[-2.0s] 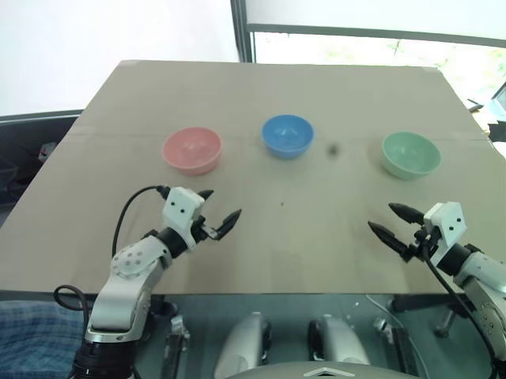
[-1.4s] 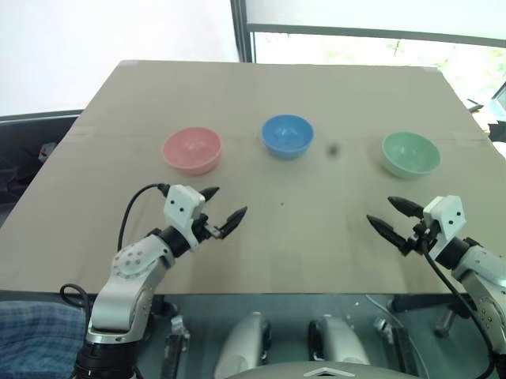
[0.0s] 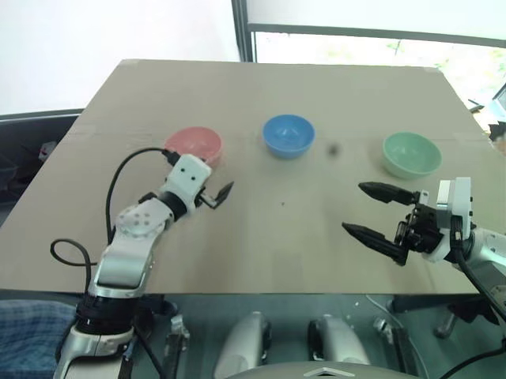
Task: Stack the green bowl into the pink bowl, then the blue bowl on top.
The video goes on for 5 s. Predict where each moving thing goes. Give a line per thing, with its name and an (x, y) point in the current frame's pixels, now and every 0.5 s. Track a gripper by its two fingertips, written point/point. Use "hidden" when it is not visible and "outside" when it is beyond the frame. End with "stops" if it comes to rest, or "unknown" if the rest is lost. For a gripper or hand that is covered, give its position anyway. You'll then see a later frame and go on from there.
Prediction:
pink bowl: (192, 151) (192, 151) (186, 147) (195, 149) (208, 150) (206, 152) (206, 152) (222, 156) (276, 194) (284, 200) (281, 201)
left gripper: (206, 159)/(234, 182) (188, 159)/(214, 178) (208, 162)/(213, 166) (241, 175)/(244, 179) (263, 175)/(265, 182) (247, 152)/(255, 175) (221, 156)/(231, 174) (235, 175)/(239, 180) (277, 216)/(279, 227) (285, 212)/(281, 235) (286, 188)/(285, 229)
right gripper: (358, 185)/(342, 223) (360, 184)/(342, 223) (365, 179)/(346, 220) (366, 180)/(347, 220) (367, 180)/(348, 220) (369, 178)/(349, 216) (370, 178)/(351, 216) (372, 178)/(352, 216) (375, 181)/(356, 220) stops

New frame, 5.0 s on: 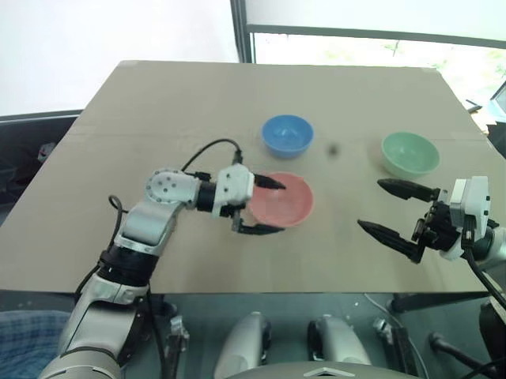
pink bowl: (281, 201) (281, 201) (281, 201) (281, 201) (276, 201) (276, 201) (276, 201) (276, 201) (275, 202) (271, 203) (266, 205)
green bowl: (411, 156) (411, 156) (409, 156) (411, 153) (371, 147) (302, 159) (275, 195) (276, 200) (275, 200) (271, 201) (266, 203)
blue bowl: (288, 137) (288, 137) (288, 137) (288, 137) (281, 136) (281, 136) (281, 136) (281, 136) (280, 136) (275, 135) (282, 132)
left gripper: (286, 188)/(285, 229) (276, 142)/(287, 179) (277, 137)/(290, 174) (274, 139)/(289, 178) (249, 148)/(264, 184) (204, 162)/(222, 195) (197, 164)/(215, 195) (196, 147)/(218, 176) (183, 131)/(211, 156) (174, 132)/(204, 157) (178, 133)/(209, 159)
right gripper: (377, 182)/(357, 220) (403, 147)/(378, 174) (399, 156)/(382, 185) (394, 166)/(390, 171) (361, 167)/(355, 173) (302, 177)/(294, 193) (276, 180)/(277, 205) (291, 132)/(289, 165) (282, 120)/(280, 147) (274, 140)/(273, 157) (274, 152)/(273, 157)

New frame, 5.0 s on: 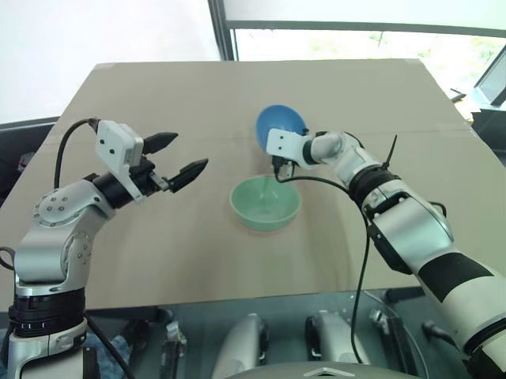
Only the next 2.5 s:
pink bowl: (266, 205) (270, 205) (271, 204) (272, 204) (277, 204) (277, 204)
green bowl: (266, 203) (269, 204) (270, 203) (272, 203) (278, 202) (278, 202)
blue bowl: (282, 132) (264, 100) (269, 160) (274, 195) (280, 195) (280, 195)
left gripper: (178, 133)/(209, 159) (197, 139)/(222, 167) (231, 150)/(243, 185) (236, 156)/(243, 190) (220, 171)/(237, 202) (203, 182)/(225, 211)
right gripper: (274, 152)/(273, 157) (264, 129)/(262, 137) (277, 192)/(277, 202) (278, 178)/(288, 220) (386, 178)/(376, 212) (414, 200)/(405, 235)

